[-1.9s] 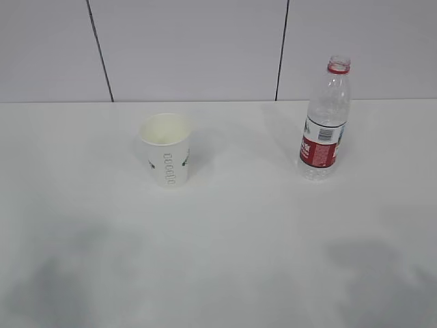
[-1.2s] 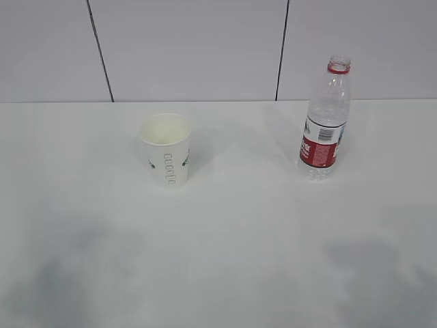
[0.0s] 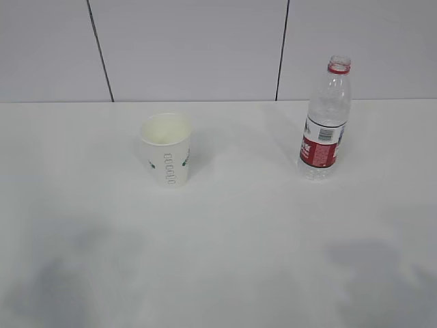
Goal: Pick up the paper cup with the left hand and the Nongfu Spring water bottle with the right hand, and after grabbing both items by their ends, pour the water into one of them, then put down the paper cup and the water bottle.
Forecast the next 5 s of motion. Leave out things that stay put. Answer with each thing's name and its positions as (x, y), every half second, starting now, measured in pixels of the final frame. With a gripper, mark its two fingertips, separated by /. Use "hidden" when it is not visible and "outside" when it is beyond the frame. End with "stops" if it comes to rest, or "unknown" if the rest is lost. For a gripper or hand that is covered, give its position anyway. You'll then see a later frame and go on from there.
robot's left gripper: outside outside outside outside outside outside outside outside outside outside/(16, 72) outside/(32, 126)
robot's right gripper: outside outside outside outside outside outside outside outside (436, 66)/outside (406, 64)/outside (383, 117)/(426, 106)

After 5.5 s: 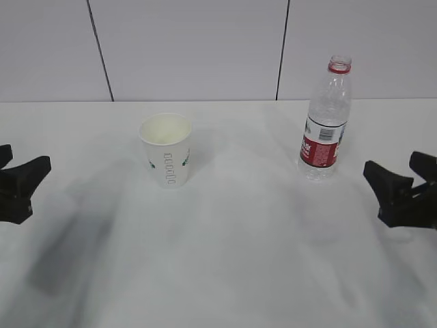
clear water bottle with red label: (326, 120) (326, 120) (326, 120) (326, 120) (326, 120) (326, 120) (326, 120) (326, 120) (328, 118) (327, 117) (329, 106)
robot's left gripper: (12, 153)/(45, 162) (30, 195)/(59, 206) (29, 191)/(68, 207) (34, 189)/(73, 207) (37, 185)/(74, 202) (36, 185)/(72, 201) (37, 185)/(71, 201) stops
robot's right gripper: (371, 170)/(410, 162) (365, 194)/(402, 184) (364, 194)/(402, 183) (353, 200)/(389, 186) (349, 191)/(385, 177) (330, 171)/(364, 159) (314, 155)/(348, 144) (307, 147)/(340, 138) (300, 136)/(331, 129) (298, 134)/(322, 127) (294, 130)/(316, 121)

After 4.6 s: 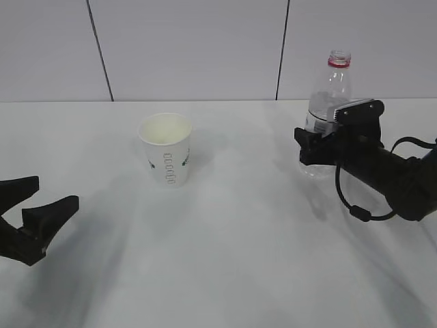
clear water bottle with red label: (326, 116) (330, 103) (341, 94) (355, 88) stops
robot's left gripper: (39, 186)/(73, 202) (40, 186)/(72, 202) (41, 189)/(73, 204) (52, 207)/(83, 222) (66, 155)/(91, 169) (90, 160)/(107, 175) (120, 165)/(134, 184) (129, 162)/(150, 179) (150, 159)/(172, 175) (157, 159)/(179, 175) (165, 155)/(188, 170)
robot's right gripper: (297, 134)/(320, 128) (296, 122)/(319, 113) (308, 121)/(333, 110) (317, 117)/(344, 105) stops

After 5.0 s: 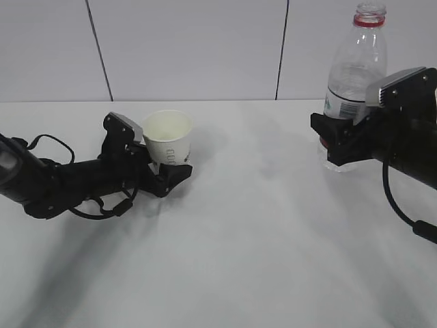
white paper cup: (168, 146) (168, 146) (164, 150) (150, 138) (143, 126) (149, 118) (170, 135) (166, 153) (181, 172) (217, 193) (253, 213)
clear water bottle with red label: (352, 90) (353, 90) (353, 90) (351, 90) (352, 89) (363, 93) (378, 96) (385, 98) (385, 101) (380, 106) (375, 111)
robot's left gripper: (165, 155)/(188, 170) (167, 158)/(186, 170) (165, 162)/(184, 175) (149, 148)/(169, 164) (151, 142)/(170, 159) (160, 136)/(175, 156) (193, 155)/(205, 179) (189, 196)/(201, 225) (182, 175)/(195, 208) (222, 212)/(235, 259) (251, 225)/(268, 272)
robot's right gripper: (315, 119)/(341, 107) (315, 119)/(341, 106) (316, 119)/(342, 107) (314, 120)/(340, 108) (313, 118)/(338, 104) (321, 133)/(347, 118) (332, 132)/(360, 115) (338, 135)/(367, 118) (332, 142)/(360, 122) (328, 149)/(355, 127) (326, 152)/(352, 130)

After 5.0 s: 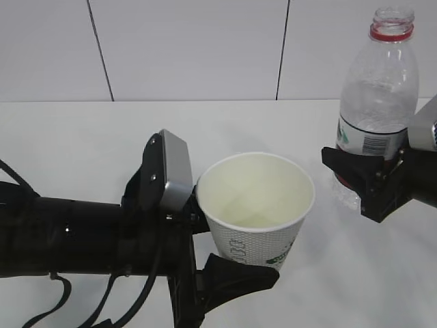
white paper cup: (255, 215) (262, 203) (268, 192) (271, 181) (271, 171) (271, 161) (271, 154) (272, 156) stops
clear water bottle with red label: (374, 111) (366, 91) (359, 71) (353, 57) (351, 48) (349, 40) (350, 32) (352, 26) (352, 25) (352, 24) (353, 20)
robot's left gripper: (253, 226)/(270, 273) (255, 228)/(272, 274) (259, 215)/(277, 259) (273, 184)/(293, 223) (265, 170)/(285, 211) (265, 171)/(286, 211) (265, 172)/(286, 210) (265, 174)/(286, 211) (268, 175)/(289, 213) stops
robot's right gripper: (326, 153)/(352, 130) (321, 137)/(347, 111) (312, 126)/(332, 93) (320, 82)/(342, 44) (321, 70)/(342, 30) (323, 73)/(340, 29) (326, 66)/(344, 21) (328, 60)/(345, 13) (331, 54)/(349, 7) (330, 52)/(347, 4) (334, 43)/outside

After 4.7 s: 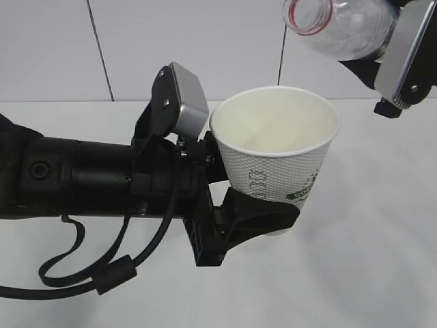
robot's right gripper: (333, 47)/outside (336, 34)/outside (338, 29)/outside (337, 28)/outside stops

